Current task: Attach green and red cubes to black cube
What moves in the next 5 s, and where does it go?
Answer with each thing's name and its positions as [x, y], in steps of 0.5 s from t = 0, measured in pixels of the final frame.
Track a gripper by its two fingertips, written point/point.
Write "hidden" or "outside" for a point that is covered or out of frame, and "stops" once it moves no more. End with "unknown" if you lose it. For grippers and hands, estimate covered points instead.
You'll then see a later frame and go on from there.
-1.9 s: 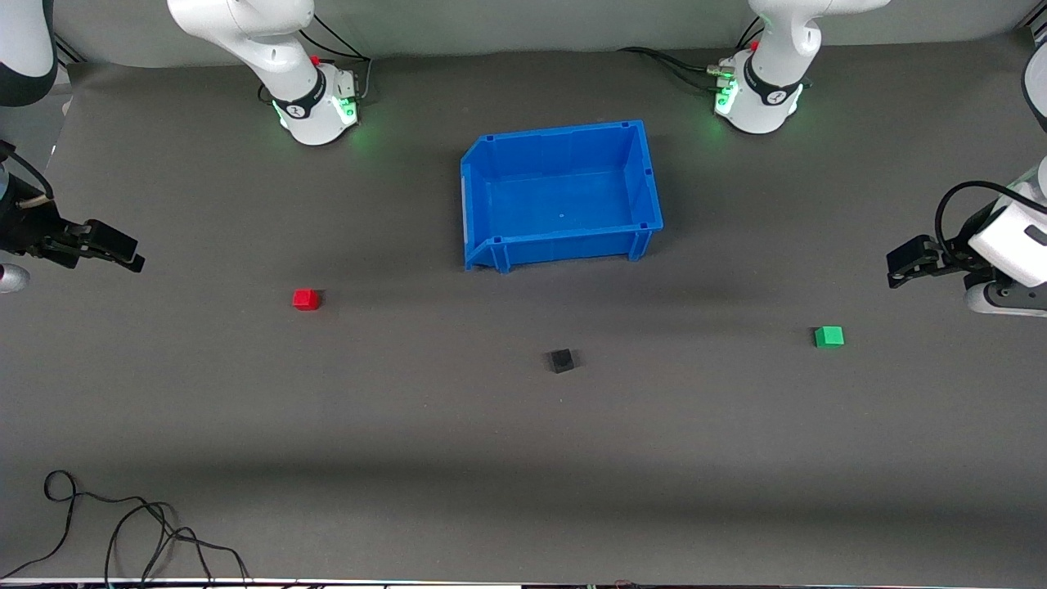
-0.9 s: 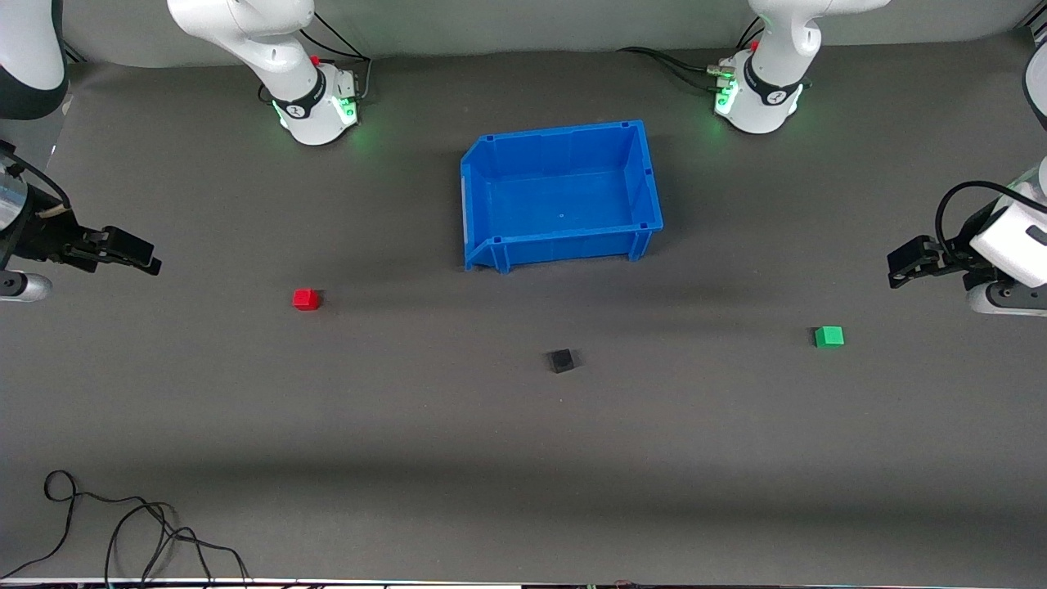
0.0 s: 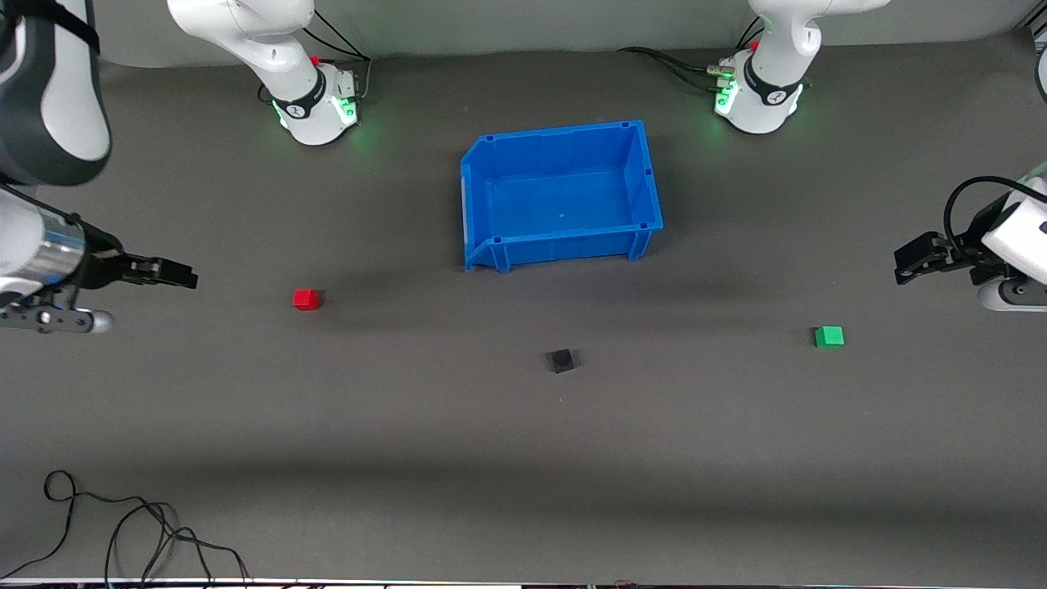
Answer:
red cube: [306, 299] [306, 299] [306, 299] [306, 299] [306, 299] [306, 296] [299, 315] [333, 342] [400, 361] [463, 370] [511, 379]
green cube: [829, 337] [829, 337] [829, 337] [829, 337] [829, 337] [829, 337] [829, 337] [829, 337] [829, 337] [832, 340] [808, 343]
robot's left gripper: [901, 278]/[970, 279] [910, 278]/[980, 277] [905, 280]/[971, 276] [903, 292]/[952, 262] [906, 314]/[926, 266] [879, 344]/[877, 295] [862, 346]/[854, 301] [843, 356]/[836, 313] [835, 359]/[829, 323] [833, 352]/[830, 336] [821, 352]/[817, 334]
robot's right gripper: [146, 278]/[195, 282] [212, 301]/[255, 306] [253, 304]/[292, 310] [279, 307]/[315, 311] [289, 304]/[313, 306] [293, 300]/[309, 301] [291, 313]/[307, 320] [318, 341]/[330, 354] [399, 355]/[406, 372] [465, 362]/[468, 381] [510, 373]/[511, 392]

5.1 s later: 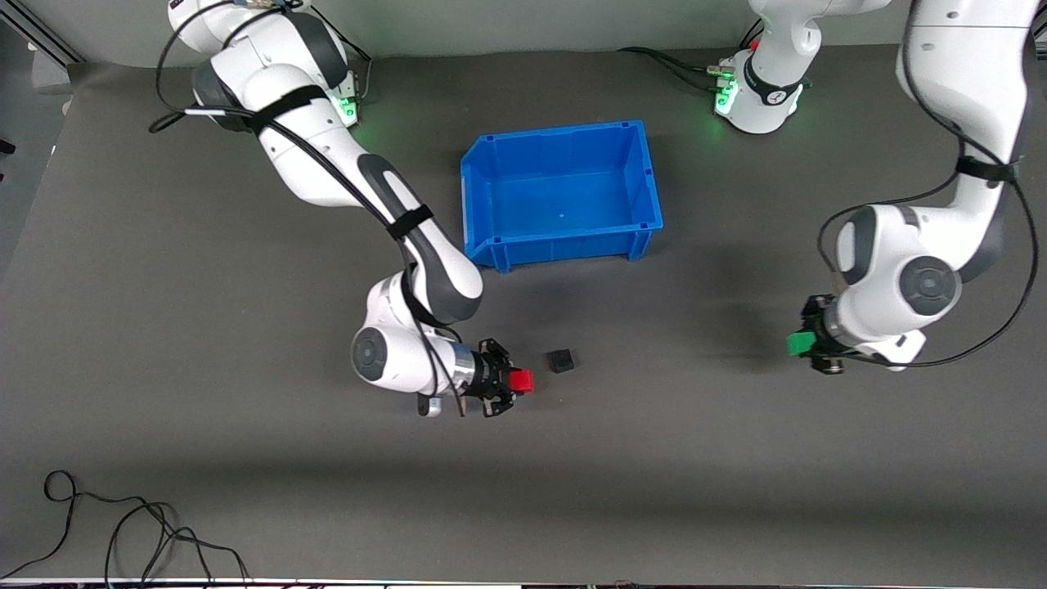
red cube: [520, 381] [536, 372] [541, 367] [544, 365] [545, 367] stops
green cube: [802, 344] [710, 347] [654, 345] [616, 348] [600, 355] [590, 358] [588, 362] stops
robot's left gripper: [805, 354]/[802, 336] [714, 359]/[710, 341] [649, 354]/[646, 337] [616, 358]/[614, 341] [606, 368]/[603, 352] [590, 367]/[589, 351] [588, 373]/[587, 357] [589, 379]/[588, 362] [593, 400]/[589, 358] [684, 451]/[672, 400] [795, 444]/[790, 383]
robot's right gripper: [517, 374]/[518, 393] [533, 365]/[535, 383] [539, 361]/[541, 378] [541, 358]/[544, 375] [543, 360]/[545, 378] [544, 364]/[546, 382] [544, 364]/[546, 382] [544, 367]/[546, 385] [540, 358]/[543, 401] [517, 357]/[525, 404] [389, 324]/[413, 368]

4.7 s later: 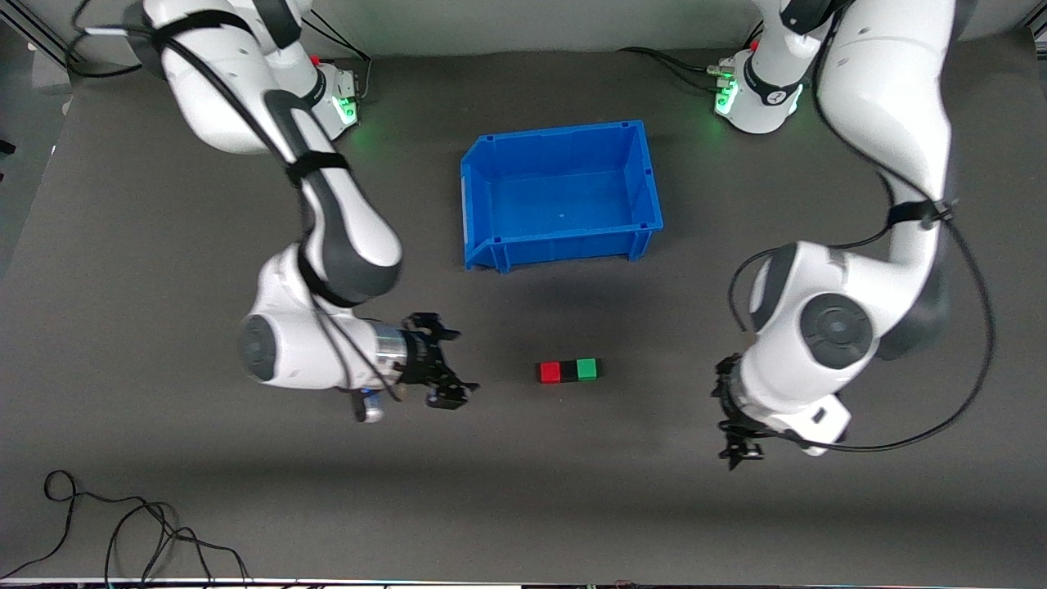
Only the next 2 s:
robot's left gripper: [725, 454]/[717, 398] [857, 411]/[864, 350] [936, 298]/[992, 258] [952, 267]/[1024, 249] [929, 260]/[1006, 257]
robot's right gripper: [458, 338]/[475, 386] [344, 303]/[375, 343] [227, 273]/[271, 299] [139, 253]/[196, 261] [119, 255]/[179, 258]

